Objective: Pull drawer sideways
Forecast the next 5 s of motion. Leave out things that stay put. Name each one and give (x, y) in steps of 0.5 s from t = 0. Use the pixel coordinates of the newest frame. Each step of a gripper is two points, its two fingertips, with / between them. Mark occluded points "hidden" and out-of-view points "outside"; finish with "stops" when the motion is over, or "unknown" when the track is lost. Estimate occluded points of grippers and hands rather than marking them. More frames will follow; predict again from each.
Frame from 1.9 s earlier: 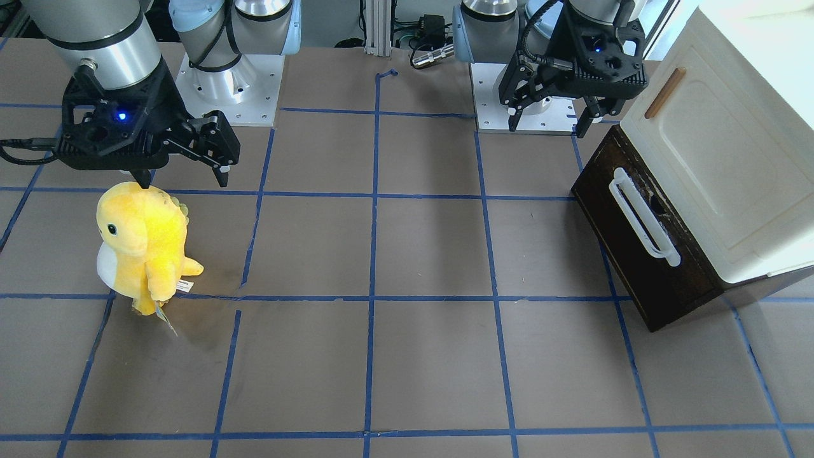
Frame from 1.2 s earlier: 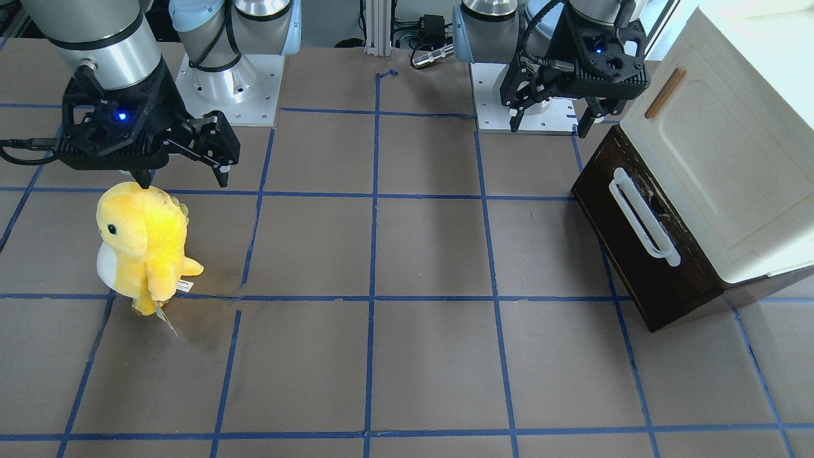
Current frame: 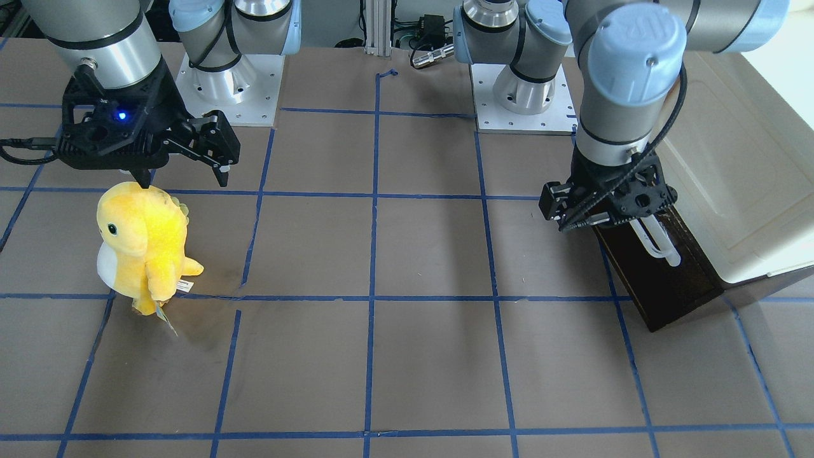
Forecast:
right gripper: (567, 219)/(635, 211) (601, 221)/(631, 205) (634, 224)/(626, 198) (654, 227)/(628, 196) (661, 230)/(636, 200) (665, 231)/(640, 201) (667, 230)/(642, 201) (668, 229)/(644, 201) (666, 229)/(643, 201) stops

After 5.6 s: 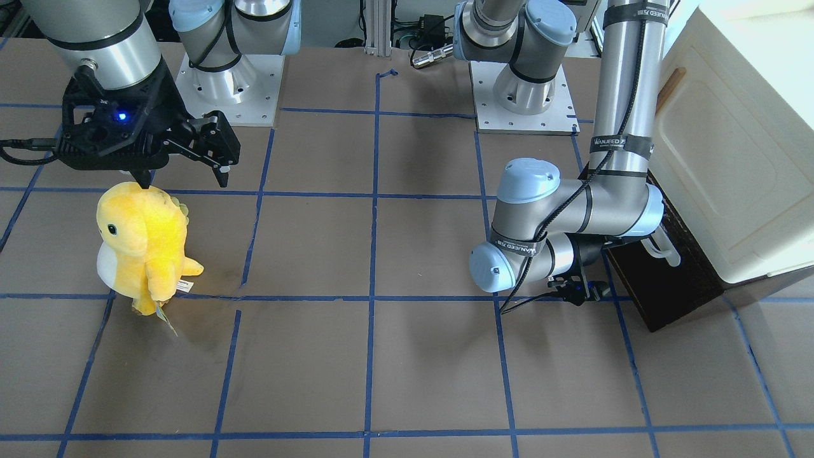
right gripper: (658, 233)/(639, 204) (660, 231)/(639, 203) (662, 231)/(641, 203) (663, 233)/(643, 205) (663, 235)/(644, 207) (662, 236)/(644, 208) (661, 237)/(644, 209) (659, 239)/(641, 211) (656, 242)/(638, 212) (654, 243)/(636, 213) (646, 246)/(629, 216)

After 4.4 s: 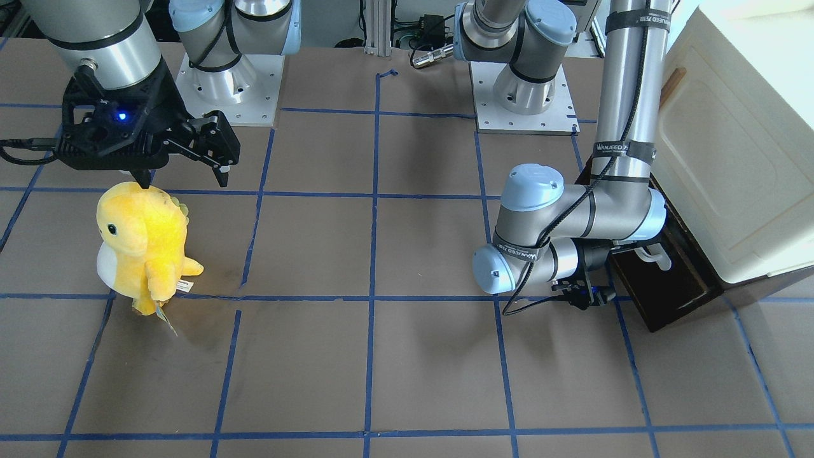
dark brown drawer with white handle: (669, 223) (664, 224) (659, 226) (653, 228) (645, 230) (638, 232) (635, 233) stops
right gripper: (655, 243)/(637, 212) (648, 246)/(630, 215) (641, 248)/(623, 218) (632, 251)/(614, 220) (622, 254)/(605, 223) (612, 257)/(595, 226) (606, 258)/(589, 228) (600, 259)/(583, 230) (603, 257)/(583, 227) (612, 248)/(588, 217) (618, 221)/(595, 189)

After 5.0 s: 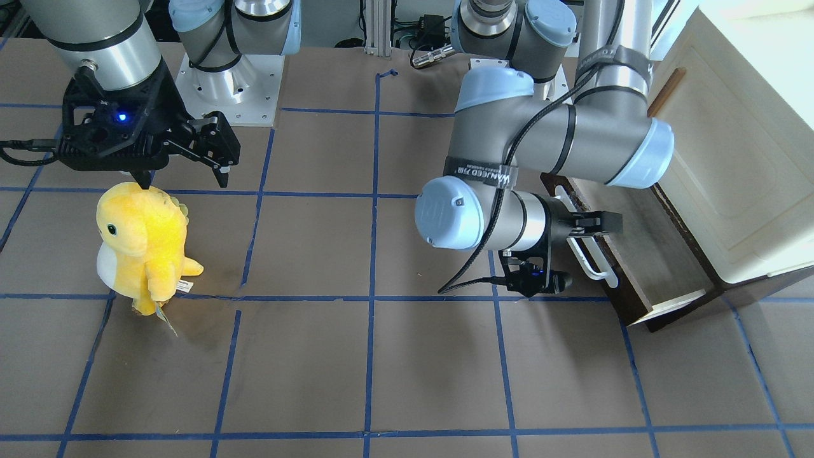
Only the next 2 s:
right gripper: (622, 223)/(595, 191) (581, 203)/(591, 174) (538, 173)/(582, 158) (503, 141)/(568, 152) (504, 165)/(568, 177)

